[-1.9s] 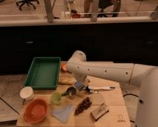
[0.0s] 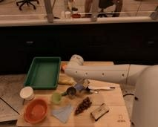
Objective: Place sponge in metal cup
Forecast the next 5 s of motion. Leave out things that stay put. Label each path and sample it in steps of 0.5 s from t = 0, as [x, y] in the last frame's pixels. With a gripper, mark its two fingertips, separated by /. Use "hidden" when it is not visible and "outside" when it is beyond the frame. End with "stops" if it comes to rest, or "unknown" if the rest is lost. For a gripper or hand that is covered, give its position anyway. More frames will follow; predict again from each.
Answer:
blue sponge: [80, 86] [79, 87] [79, 87] [80, 86] [80, 85] [77, 85] [72, 85] [71, 87] [70, 89] [70, 89] [71, 90]
robot's right gripper: [83, 85]/[81, 84] [84, 87]/[80, 84] [84, 87]/[80, 84] [83, 85]/[82, 84] [83, 83]/[82, 83] [79, 83]/[78, 82] [74, 84]/[73, 83] [71, 86]/[70, 86] [74, 90]/[67, 86] [79, 91]/[63, 84] [80, 90]/[64, 83]

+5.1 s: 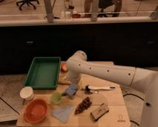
robot's right gripper: [80, 90]/[64, 83] [80, 89]/[64, 81] [80, 87]/[65, 80] stops

